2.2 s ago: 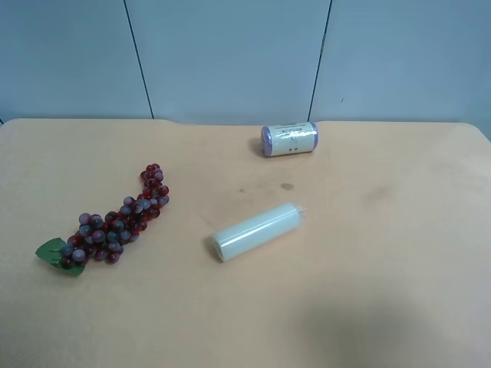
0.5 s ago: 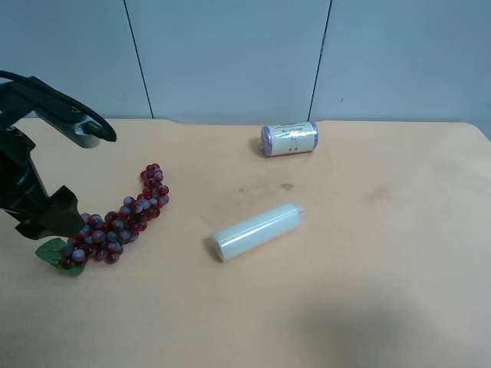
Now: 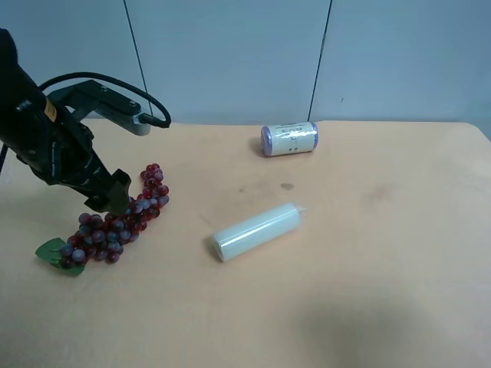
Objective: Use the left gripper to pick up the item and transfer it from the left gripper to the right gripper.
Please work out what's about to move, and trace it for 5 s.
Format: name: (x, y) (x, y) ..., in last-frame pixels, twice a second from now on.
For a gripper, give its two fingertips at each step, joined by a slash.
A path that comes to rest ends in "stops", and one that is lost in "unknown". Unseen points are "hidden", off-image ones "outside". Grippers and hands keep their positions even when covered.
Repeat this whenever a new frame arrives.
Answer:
bunch of red grapes with a green leaf: (112, 224) (112, 224) (112, 224) (109, 225) (90, 206) (68, 171) (98, 170) (163, 201) (200, 215) stops
left gripper: (126, 212)/(93, 189) (143, 229)/(110, 205) (144, 241)/(114, 214) (135, 242)/(115, 221) (113, 216)/(102, 203) (90, 180)/(78, 165) (133, 179)/(122, 161) (208, 211)/(200, 189) (245, 228)/(240, 204) (250, 227)/(244, 202) (250, 227)/(244, 202)

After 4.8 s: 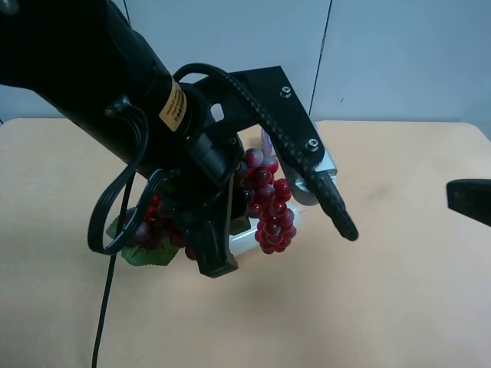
bunch of red grapes with a green leaf: (203, 212) (203, 212) (204, 203) (207, 187) (214, 180) (215, 177) (229, 172) (247, 168) (245, 186) stops
left gripper: (250, 227)/(245, 202) (250, 227)/(244, 202) (250, 219)/(243, 194) (252, 204)/(243, 178) (265, 204)/(250, 175) (269, 204)/(251, 174) (279, 218)/(255, 164) (287, 231)/(255, 150) (181, 167)/(150, 95) (51, 129)/(6, 61) outside
right gripper: (447, 195)/(489, 130) (332, 222)/(356, 147) (272, 235)/(290, 154) (256, 235)/(275, 154) (248, 227)/(268, 147) (254, 199)/(263, 164) (254, 192)/(260, 170) stops

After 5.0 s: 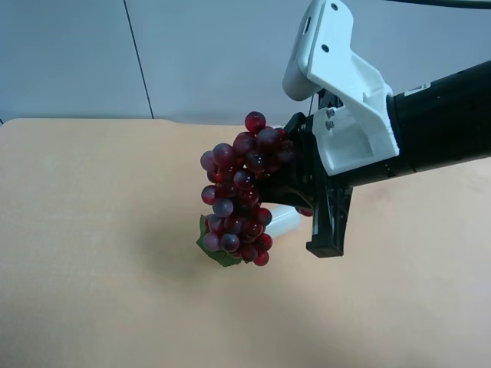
bunch of red grapes with a green leaf: (245, 187) (246, 184) (247, 181) (245, 164) (278, 150) (350, 138) (428, 127) (410, 153) (393, 180) (387, 203) (380, 222)
right gripper: (253, 193)/(259, 172) (253, 189)/(259, 168) (253, 186)/(259, 165) (252, 167)/(258, 148) (283, 153)/(290, 136) (359, 140)/(367, 128) (444, 127)/(453, 119) (418, 153)/(429, 147) (392, 179)/(404, 174) (386, 217)/(400, 211) (372, 224)/(416, 214)

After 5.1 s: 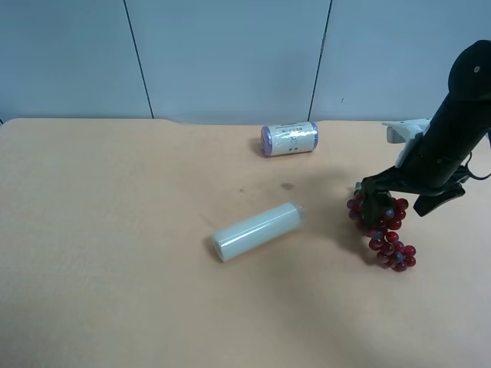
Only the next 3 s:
bunch of red grapes with a green leaf: (378, 225) (359, 229) stops
right gripper: (369, 224)/(419, 213) (387, 166)/(448, 153) (436, 148)/(487, 139) outside outside outside outside

